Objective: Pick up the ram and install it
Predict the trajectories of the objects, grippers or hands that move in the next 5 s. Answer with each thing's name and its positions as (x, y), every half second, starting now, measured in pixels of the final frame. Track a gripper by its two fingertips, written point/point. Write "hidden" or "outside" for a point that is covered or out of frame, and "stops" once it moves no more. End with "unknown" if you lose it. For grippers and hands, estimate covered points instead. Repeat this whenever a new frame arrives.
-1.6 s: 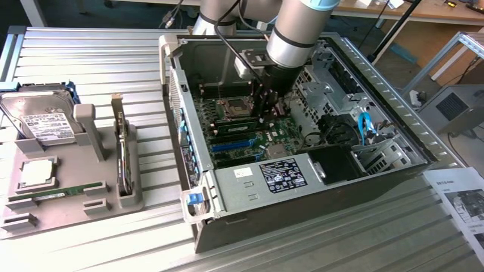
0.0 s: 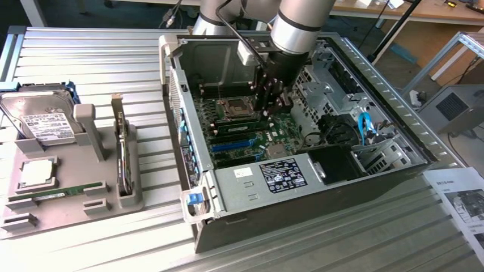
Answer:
gripper: (259, 110)/(264, 119) (260, 108)/(265, 118) (261, 106)/(266, 115) (262, 104)/(267, 113) (263, 102)/(268, 111) (264, 99)/(269, 108) (265, 97)/(270, 106) (266, 94)/(271, 103) (267, 90)/(273, 100) (268, 87)/(274, 96) (270, 83)/(276, 92)

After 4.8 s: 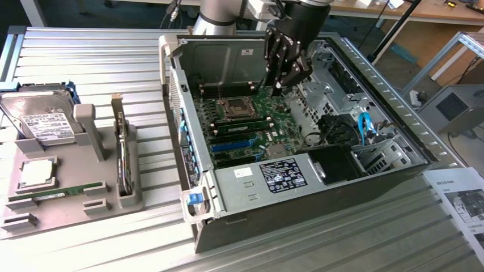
gripper: (269, 84)/(275, 94) (270, 82)/(276, 91) (270, 81)/(276, 91) (270, 81)/(276, 91) (270, 81)/(276, 91) (273, 86)/(273, 86) (278, 86)/(278, 86) (282, 87)/(282, 87) (280, 91)/(280, 91) (279, 94)/(279, 94) (278, 96)/(278, 96)

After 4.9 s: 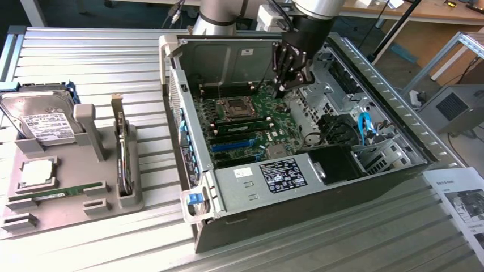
gripper: (278, 95)/(278, 96) (278, 97)/(278, 97) (277, 99)/(277, 99) (276, 101)/(276, 101) (275, 103)/(275, 103) (275, 105)/(275, 105) (274, 106)/(274, 107) (273, 108)/(274, 108) (273, 110)/(273, 110) stops

